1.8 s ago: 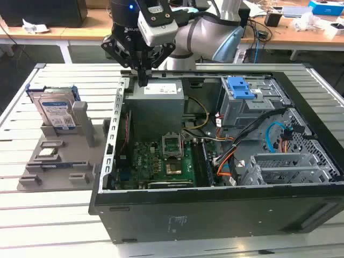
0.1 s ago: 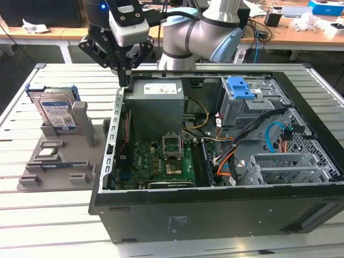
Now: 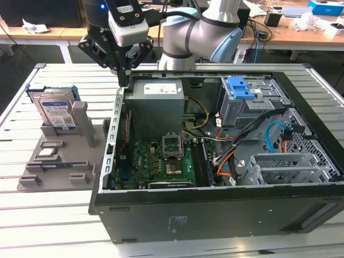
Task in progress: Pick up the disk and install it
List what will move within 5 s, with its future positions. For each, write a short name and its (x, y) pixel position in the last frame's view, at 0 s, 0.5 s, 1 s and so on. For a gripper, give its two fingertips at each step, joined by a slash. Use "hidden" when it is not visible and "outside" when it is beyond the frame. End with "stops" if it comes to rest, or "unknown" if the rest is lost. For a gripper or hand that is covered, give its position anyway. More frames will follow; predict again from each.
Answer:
gripper: (128, 85)/(128, 85) (124, 85)/(124, 85) (121, 85)/(120, 85) (116, 85)/(116, 85) (109, 85)/(109, 85) (103, 85)/(102, 85) (97, 85)/(97, 85) (91, 85)/(91, 85) (86, 85)/(86, 85) (82, 86)/(81, 86) (75, 86)/(75, 86)

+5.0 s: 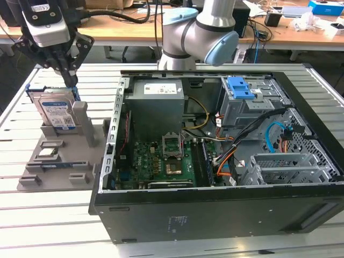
gripper: (75, 86)/(75, 86) (66, 86)/(66, 86) (59, 86)/(59, 86) (51, 86)/(51, 86) (45, 87)/(44, 87) (38, 87)/(38, 87) (32, 87)/(31, 87) (23, 87)/(22, 87) (14, 88)/(14, 88) (6, 88)/(6, 88) (6, 85)/(6, 85)

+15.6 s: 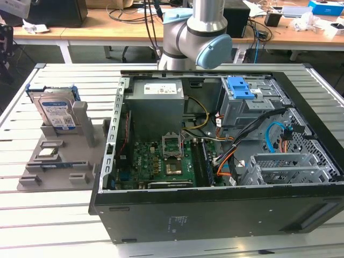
gripper: (8, 84)/(8, 84) (8, 84)/(8, 84) (8, 84)/(7, 84) (7, 84)/(7, 84) (7, 84)/(7, 84) (8, 82)/(6, 86) (11, 77)/(2, 90) (12, 75)/(1, 91) (14, 73)/(4, 88) (18, 71)/(8, 85) (21, 68)/(11, 83)

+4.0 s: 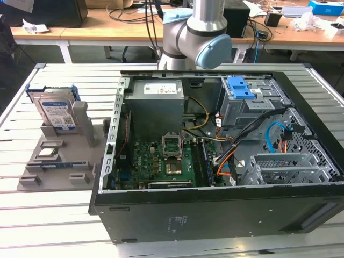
gripper: (14, 73)/(4, 88) (18, 71)/(8, 85) (21, 68)/(11, 83) (23, 66)/(14, 80) (26, 65)/(17, 78) (29, 66)/(21, 79) (32, 70)/(24, 83) (36, 74)/(28, 88) (40, 79)/(33, 93) (43, 83)/(37, 96) (47, 88)/(42, 101)

